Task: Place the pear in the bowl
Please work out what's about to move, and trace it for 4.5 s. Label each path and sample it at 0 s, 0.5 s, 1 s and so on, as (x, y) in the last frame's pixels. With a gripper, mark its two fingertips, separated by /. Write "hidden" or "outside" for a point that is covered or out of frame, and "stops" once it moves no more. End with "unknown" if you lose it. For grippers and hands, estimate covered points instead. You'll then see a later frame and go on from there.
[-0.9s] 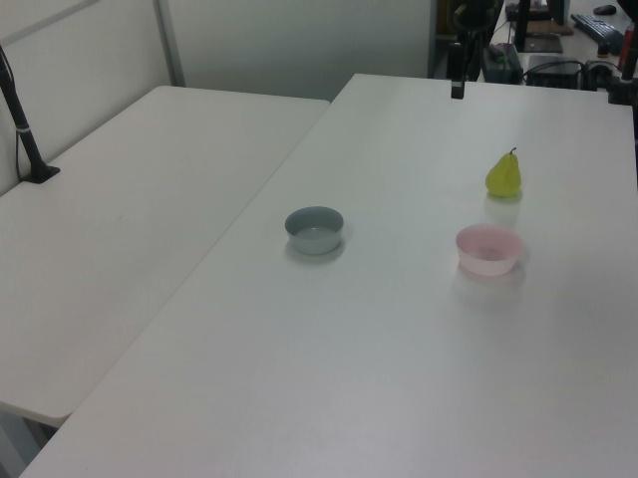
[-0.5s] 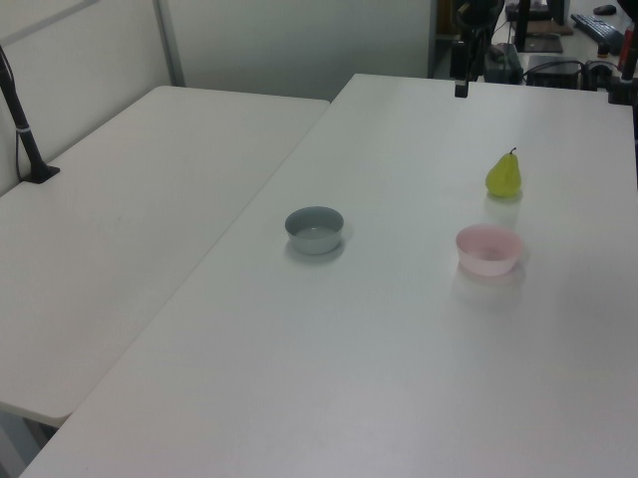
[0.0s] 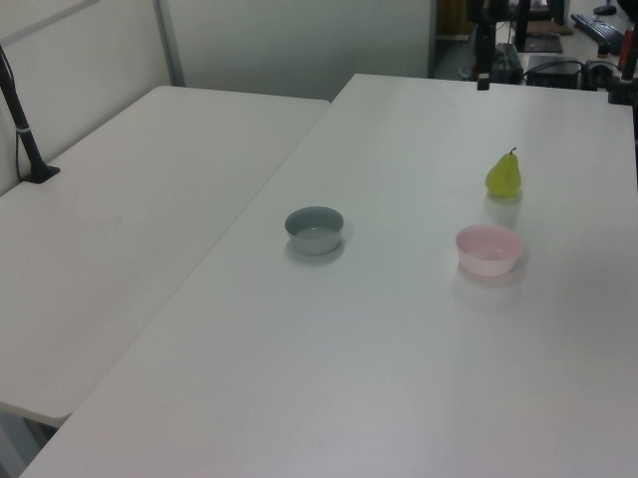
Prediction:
green pear: (503, 177) (503, 177) (503, 177) (502, 176) (491, 162) (487, 208) (489, 234) (493, 243) stops
gripper: (484, 70)/(482, 90) (508, 121)/(516, 138) (507, 163)/(513, 182) (505, 168)/(511, 184) (495, 153)/(498, 171) (492, 198)/(494, 221) (491, 222)/(493, 247) (487, 214)/(488, 244) (471, 127)/(462, 152) (487, 74)/(472, 93)

